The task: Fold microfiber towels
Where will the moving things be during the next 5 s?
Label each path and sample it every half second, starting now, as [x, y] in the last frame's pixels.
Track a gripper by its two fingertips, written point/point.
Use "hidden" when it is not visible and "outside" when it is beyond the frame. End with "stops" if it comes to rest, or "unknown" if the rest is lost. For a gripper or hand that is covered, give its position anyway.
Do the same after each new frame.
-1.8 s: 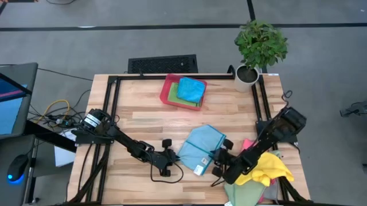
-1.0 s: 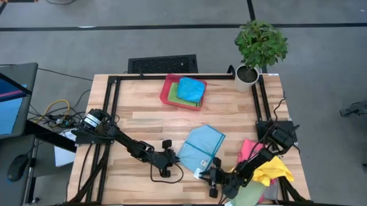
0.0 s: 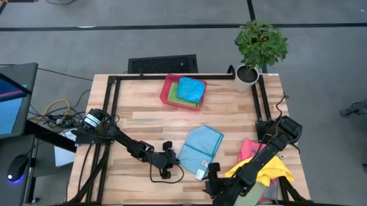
light blue microfiber towel: [201, 152] [200, 152] [198, 152] [196, 153] [195, 153] [197, 155] [198, 157] [200, 158] [198, 154] [195, 149] [191, 146]
robot's left gripper: [180, 162]/[180, 164] [179, 163]/[179, 164] [179, 164]/[179, 165] [180, 169]/[179, 170] [178, 173]/[178, 175] [182, 163]/[182, 165] [186, 163]/[186, 163] [186, 163]/[186, 163] [186, 169]/[186, 169] [185, 170]/[185, 170] [181, 175]/[181, 175]
robot's right gripper: [203, 190]/[202, 179] [202, 184]/[202, 175] [203, 179]/[203, 170] [204, 175]/[204, 174] [206, 177]/[206, 177] [209, 182]/[208, 181] [209, 182]/[209, 182] [213, 178]/[213, 178] [212, 155]/[212, 154] [208, 140]/[208, 140] [204, 137]/[204, 136]

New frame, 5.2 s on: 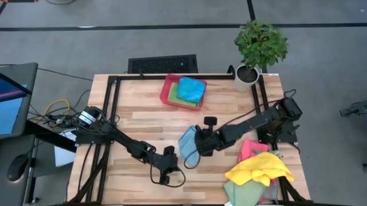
light blue microfiber towel: [190, 145] [187, 143] [185, 140] [183, 138] stops
robot's left gripper: [179, 171]/[179, 171] [176, 172]/[176, 172] [174, 174]/[174, 174] [173, 176]/[173, 176] [172, 177]/[172, 177] [171, 168]/[171, 168] [175, 144]/[175, 144] [176, 133]/[176, 134] [175, 133]/[175, 133] [175, 133]/[175, 134] [176, 138]/[176, 140]
robot's right gripper: [201, 133]/[201, 133] [190, 128]/[190, 127] [181, 127]/[181, 127] [177, 125]/[177, 124] [176, 124]/[176, 120] [192, 121]/[195, 114] [192, 142]/[193, 135] [192, 153]/[190, 143] [191, 154]/[188, 145] [190, 149]/[189, 142] [192, 149]/[192, 148]

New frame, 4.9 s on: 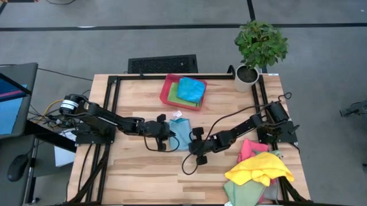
light blue microfiber towel: [180, 134] [182, 142] [183, 164] [179, 147] [174, 133] [170, 126] [168, 123] [168, 123] [169, 123] [176, 136] [183, 152]
robot's left gripper: [176, 135]/[176, 136] [178, 137]/[178, 140] [184, 156]/[183, 159] [169, 167]/[168, 171] [156, 175]/[155, 179] [156, 158]/[157, 162] [150, 120]/[152, 123] [153, 118]/[156, 123] [153, 113]/[156, 118] [158, 124]/[158, 124] [170, 151]/[170, 151]
robot's right gripper: [191, 147]/[191, 146] [193, 155]/[192, 154] [187, 163]/[187, 162] [179, 139]/[179, 138] [171, 123]/[171, 122] [167, 108]/[169, 103] [186, 113]/[188, 106] [197, 130]/[198, 123] [197, 137]/[198, 130] [200, 149]/[201, 141] [200, 157]/[201, 149]

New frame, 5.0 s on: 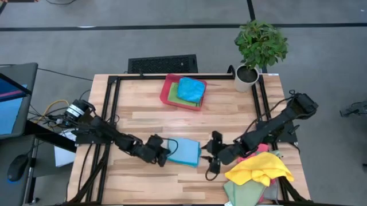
robot's left gripper: [170, 151]/[170, 151] [164, 148]/[167, 151] [163, 158]/[163, 164] [165, 155]/[164, 163] [166, 155]/[165, 160] [168, 152]/[168, 153] [166, 151]/[166, 151] [166, 152]/[166, 154] [168, 156]/[168, 158] [169, 164]/[168, 168] [170, 153]/[171, 161]
robot's right gripper: [200, 157]/[201, 149] [188, 167]/[188, 158] [188, 169]/[188, 159] [189, 169]/[189, 160] [189, 169]/[189, 160] [190, 172]/[190, 163] [190, 169]/[190, 160] [190, 167]/[190, 158] [195, 163]/[195, 161] [197, 165]/[197, 165] [197, 171]/[198, 167]

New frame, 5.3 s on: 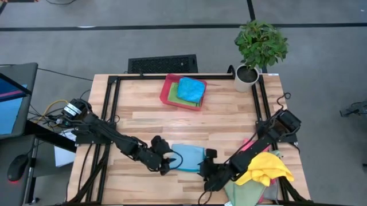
light blue microfiber towel: [188, 157] [188, 158] [188, 158] [188, 157] [188, 157] [186, 150] [184, 125] [184, 97] [185, 90] stops
robot's left gripper: [173, 151]/[176, 159] [167, 147]/[174, 154] [169, 148]/[175, 154] [173, 153]/[180, 158] [173, 154]/[177, 156] [176, 152]/[177, 152] [176, 121]/[176, 121] [173, 90]/[173, 90] [177, 85]/[177, 85] [174, 83]/[177, 85] [173, 83]/[178, 87]
robot's right gripper: [197, 173]/[198, 164] [207, 167]/[213, 161] [203, 162]/[210, 157] [199, 162]/[206, 158] [199, 159]/[201, 157] [197, 155]/[197, 154] [194, 124]/[195, 124] [195, 97]/[196, 97] [198, 91]/[199, 91] [196, 94]/[200, 92] [205, 91]/[212, 87]

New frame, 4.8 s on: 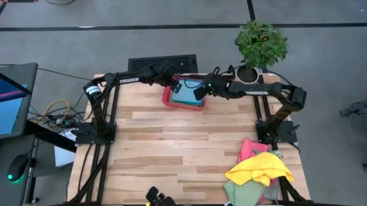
yellow microfiber towel: [260, 169] [260, 169] [260, 169] [260, 169] [260, 169] [260, 169] [259, 169] [257, 169] [255, 167] [250, 165] [245, 163]
robot's left gripper: [171, 81]/[177, 85] [166, 101]/[170, 107] [194, 147]/[194, 157] [219, 165]/[218, 175] [228, 163]/[228, 172] [228, 165]/[228, 174] [226, 167]/[226, 176] [226, 170]/[226, 173] [222, 170]/[222, 170] [207, 166]/[207, 169] [216, 163]/[216, 173]
robot's right gripper: [198, 88]/[204, 85] [227, 118]/[233, 112] [243, 164]/[247, 156] [249, 175]/[253, 166] [248, 176]/[252, 168] [247, 175]/[251, 167] [250, 173]/[253, 165] [254, 171]/[257, 162] [253, 164]/[253, 163] [241, 160]/[242, 159] [238, 159]/[239, 158]

